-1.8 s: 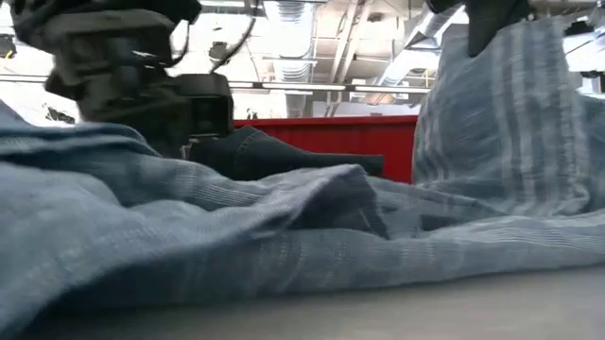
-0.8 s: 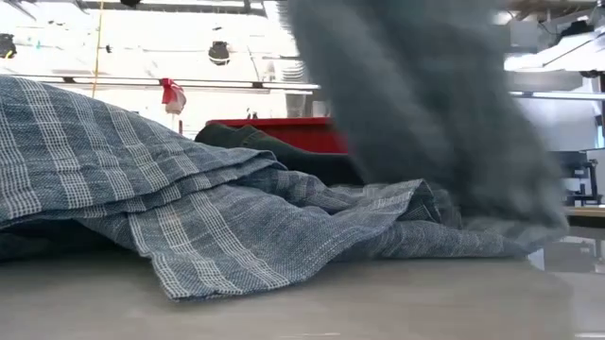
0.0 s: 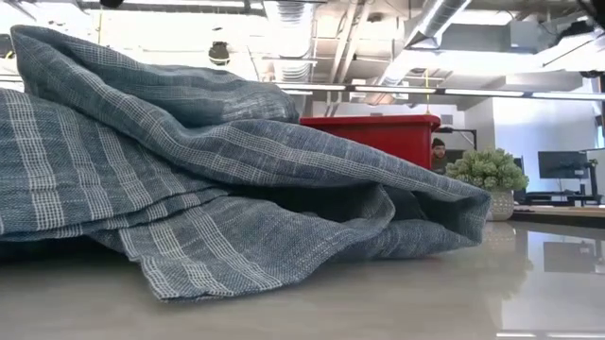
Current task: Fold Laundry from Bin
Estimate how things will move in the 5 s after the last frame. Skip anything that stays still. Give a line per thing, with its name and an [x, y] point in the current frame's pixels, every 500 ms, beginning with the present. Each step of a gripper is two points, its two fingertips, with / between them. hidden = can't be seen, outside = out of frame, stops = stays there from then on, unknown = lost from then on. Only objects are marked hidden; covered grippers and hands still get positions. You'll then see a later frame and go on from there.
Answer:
blue striped button-up shirt: [199, 178] [199, 178] [195, 178] [192, 178] [189, 178] [185, 176] [181, 173] [179, 173] [174, 177] [168, 181] [169, 185]
robot's left gripper: outside [222, 23]/outside [216, 79]/[204, 59] [266, 36]/[256, 13] [270, 95]/[253, 52] [239, 117]/[224, 78] [174, 14]/[174, 14] outside outside [148, 93]/[137, 72] [65, 156]/[40, 143]
robot's right gripper: outside [379, 86]/[420, 115] [392, 155]/[436, 196] [378, 228]/[415, 257] [396, 245]/[401, 249] [396, 248]/[398, 250] [397, 238]/[400, 240] [408, 230]/[410, 232] [411, 230]/[413, 232] [409, 228]/[414, 233] [346, 82]/[369, 125]

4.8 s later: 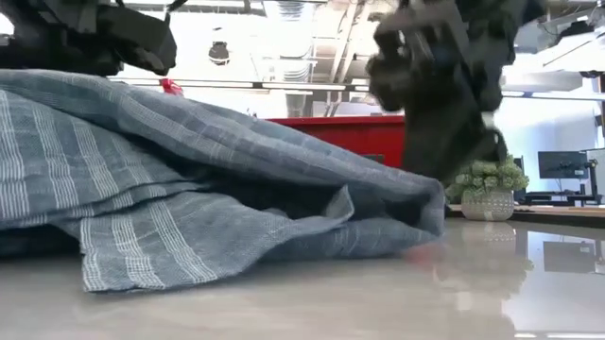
blue striped button-up shirt: [165, 183] [174, 187] [183, 190] [184, 191] [187, 201] [184, 194] [184, 212] [180, 210] [180, 210] [199, 196] [267, 169]
robot's left gripper: [76, 161]/[55, 151] [25, 146]/outside outside [172, 113]/[165, 100] [124, 195]/[119, 188] [173, 62]/[173, 61] outside outside outside outside [33, 173]/[33, 173]
robot's right gripper: [405, 168]/[420, 186] [273, 101]/[302, 150] [304, 96]/[329, 144] [282, 136]/[301, 157] [295, 120]/[311, 137] [302, 183]/[322, 197] [302, 144]/[321, 161] [373, 138]/[410, 170] [338, 160]/[391, 218] [279, 141]/[291, 164] outside

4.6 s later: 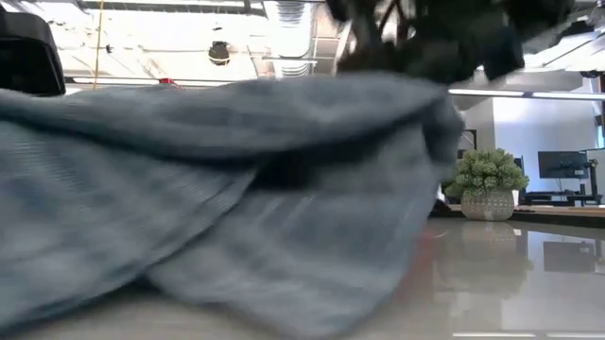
blue striped button-up shirt: [203, 194] [283, 163] [363, 132] [413, 108] [416, 94] [416, 91] [412, 94] [411, 98] [410, 101] [407, 105] [405, 108]
robot's left gripper: outside [59, 162]/[59, 162] [91, 165]/[91, 165] [49, 191]/[49, 191] [84, 145]/[84, 145] outside outside outside outside outside outside
robot's right gripper: [290, 107]/[293, 114] outside outside outside outside outside outside outside outside outside outside

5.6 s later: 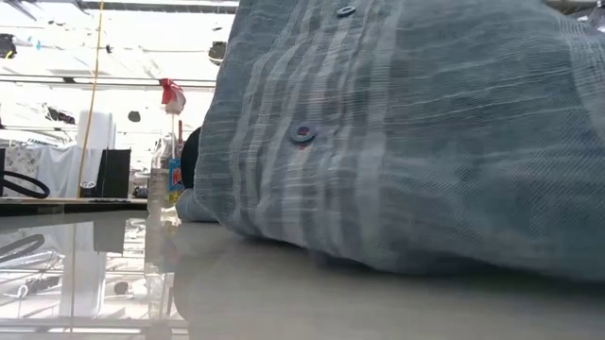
blue striped button-up shirt: [402, 109] [411, 94] [390, 92] [368, 90] [362, 99] [359, 109] [357, 113] [353, 113] [388, 82] [437, 38] [429, 15]
robot's left gripper: outside outside outside outside outside outside outside outside outside outside [355, 6]/outside
robot's right gripper: outside/[429, 27] outside outside outside outside outside outside outside outside outside outside

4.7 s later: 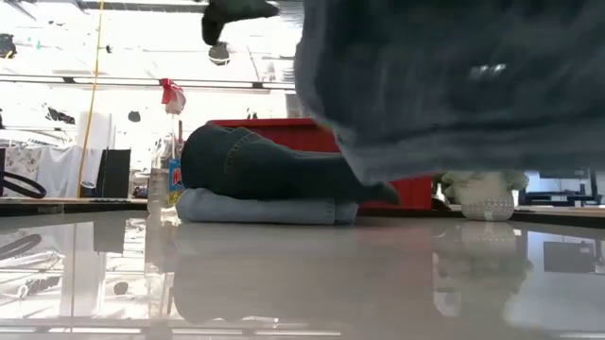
blue striped button-up shirt: [449, 24] [416, 9] [298, 9] [362, 29] [427, 48] [442, 60] [446, 70] [449, 80] [441, 88] [437, 94] [433, 99]
robot's left gripper: [278, 10]/outside outside outside outside outside outside outside outside outside outside outside

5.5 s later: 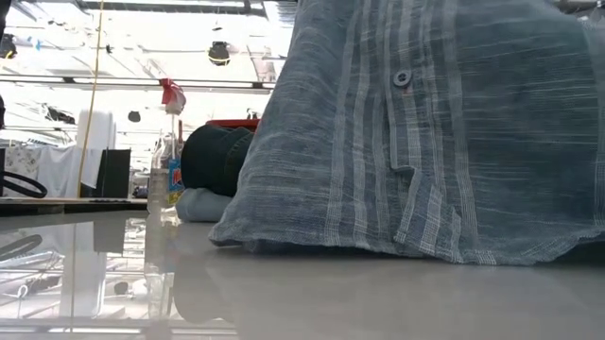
blue striped button-up shirt: [430, 104] [379, 117] [328, 129] [314, 144] [338, 156] [338, 158] [346, 169] [349, 163] [305, 139] [231, 104] [157, 68]
robot's left gripper: outside outside outside [282, 10]/[282, 10] [294, 34]/[293, 34] [285, 38]/[285, 38] [309, 74]/[309, 74] [305, 70]/[305, 70] [301, 1]/[301, 1] outside outside
robot's right gripper: outside outside outside outside [387, 37]/[387, 38] [402, 55]/[402, 56] [388, 64]/[389, 63] [390, 47]/[391, 46] outside outside outside

